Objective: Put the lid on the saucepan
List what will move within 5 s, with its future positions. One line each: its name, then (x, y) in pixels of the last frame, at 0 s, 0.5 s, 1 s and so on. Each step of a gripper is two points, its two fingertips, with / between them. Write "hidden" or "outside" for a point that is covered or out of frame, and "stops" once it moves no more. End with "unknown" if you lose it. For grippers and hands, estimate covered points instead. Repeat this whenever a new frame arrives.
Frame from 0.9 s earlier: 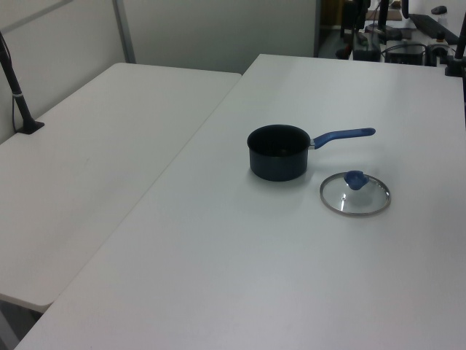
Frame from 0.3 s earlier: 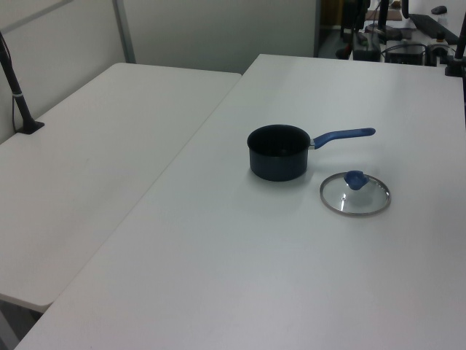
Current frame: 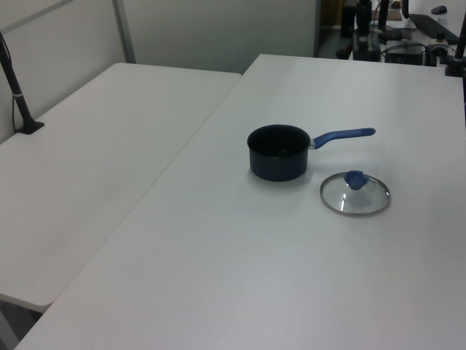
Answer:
glass lid with blue knob: (355, 192) (355, 192) (355, 192) (355, 192) (355, 191) (348, 191) (344, 191) (344, 191) (344, 190) (345, 185) (320, 127)
gripper: (364, 38)/(363, 51) (365, 112)/(372, 129) (353, 165)/(363, 186) (345, 170)/(356, 192) (357, 171)/(367, 189) (359, 175)/(363, 184) (339, 152)/(348, 174) (338, 164)/(348, 185) (342, 173)/(350, 188) (343, 169)/(351, 184) (325, 110)/(327, 124)

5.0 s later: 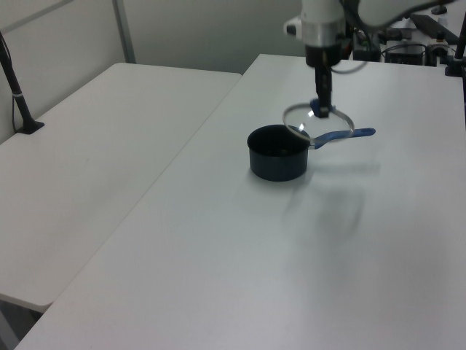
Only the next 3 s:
glass lid with blue knob: (318, 122) (290, 124) (277, 132) (272, 136) stops
gripper: (323, 106)/(325, 120) (299, 109)/(289, 120) (283, 122)/(270, 133) (282, 122)/(269, 133) (286, 118)/(267, 134) (323, 66)/(304, 83) (367, 29)/(354, 43)

